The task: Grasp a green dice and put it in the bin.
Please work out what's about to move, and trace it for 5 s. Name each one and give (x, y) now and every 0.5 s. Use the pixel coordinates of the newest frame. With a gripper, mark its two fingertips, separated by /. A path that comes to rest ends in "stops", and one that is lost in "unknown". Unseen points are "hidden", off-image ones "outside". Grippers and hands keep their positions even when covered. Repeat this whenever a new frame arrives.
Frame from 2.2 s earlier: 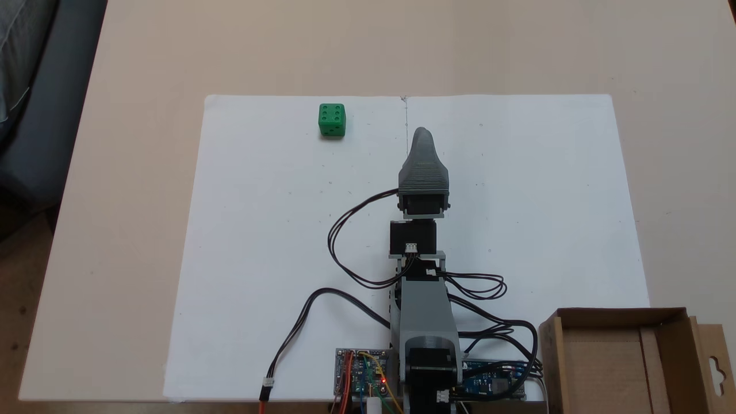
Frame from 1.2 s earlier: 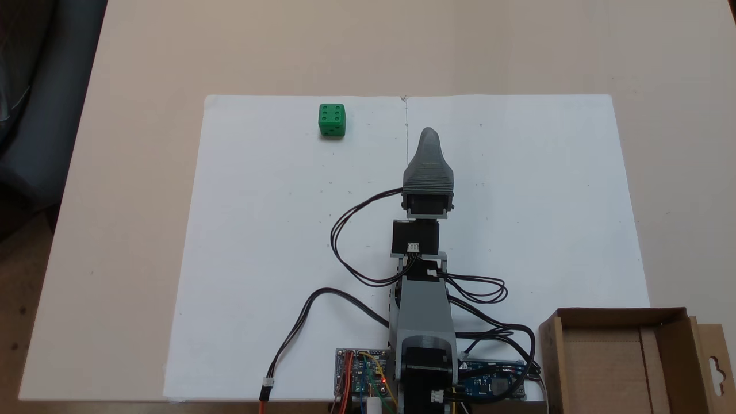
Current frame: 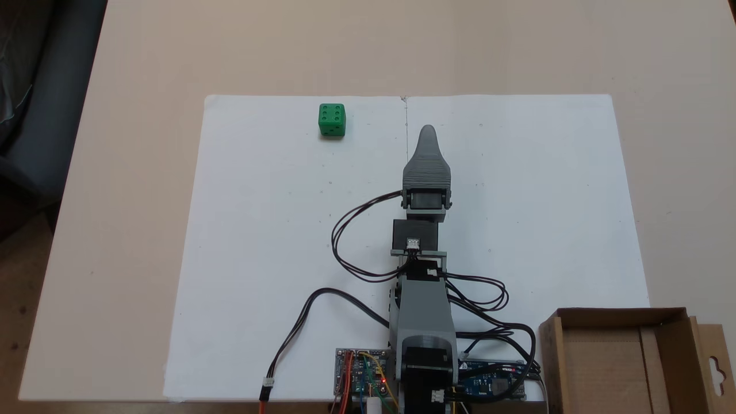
gripper: (428, 131)/(426, 132) (409, 51)/(408, 78) (396, 40)/(397, 83) (393, 26)/(396, 74) (389, 47)/(391, 90) (354, 40)/(356, 82) (315, 37)/(312, 80) (308, 36)/(305, 77) (308, 39)/(303, 79) (311, 46)/(305, 84) (317, 56)/(310, 92)

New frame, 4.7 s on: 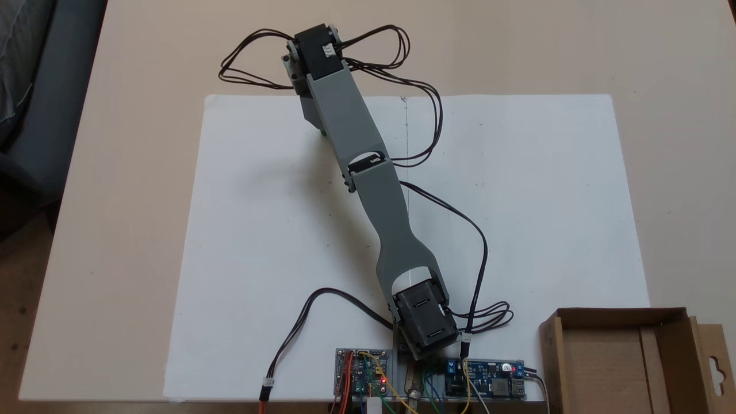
gripper: (315, 50)/(308, 87) (316, 56)/(310, 92) (316, 55)/(309, 91) (313, 51)/(307, 87) (313, 51)/(307, 87) (315, 60)/(309, 95) (317, 71)/(311, 105) (318, 75)/(312, 107) (322, 75)/(316, 107) (321, 83)/(316, 108) (319, 90)/(315, 107)

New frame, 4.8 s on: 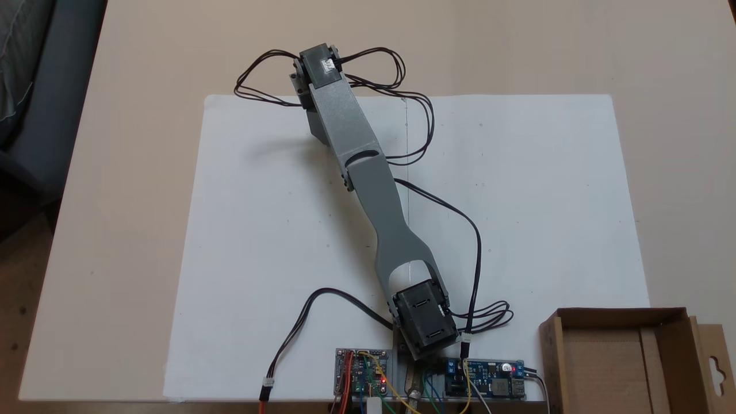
green dice: hidden hidden hidden hidden hidden hidden hidden hidden (652, 378) (632, 376) (617, 375)
gripper: (319, 90)/(316, 107) (328, 100)/(324, 117) (349, 67)/(344, 86) (387, 69)/(382, 88) (555, 82)/(541, 103) (663, 185)/(640, 200) (711, 273)/(684, 283) (719, 353)/(691, 360) (713, 356)/(670, 365) (720, 353)/(670, 363) (667, 170)/(629, 204)

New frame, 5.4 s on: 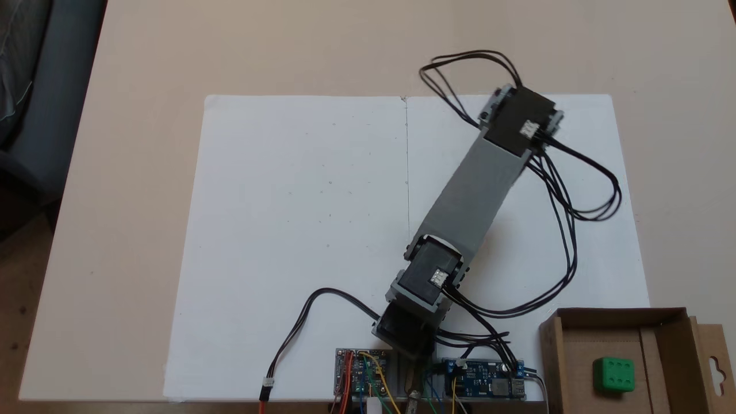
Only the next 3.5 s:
gripper: (545, 81)/(519, 123) (451, 54)/(437, 100) (427, 43)/(417, 88) (421, 54)/(417, 97) (421, 109)/(417, 144) (420, 135)/(416, 161) (422, 128)/(417, 141) (425, 133)/(420, 135)

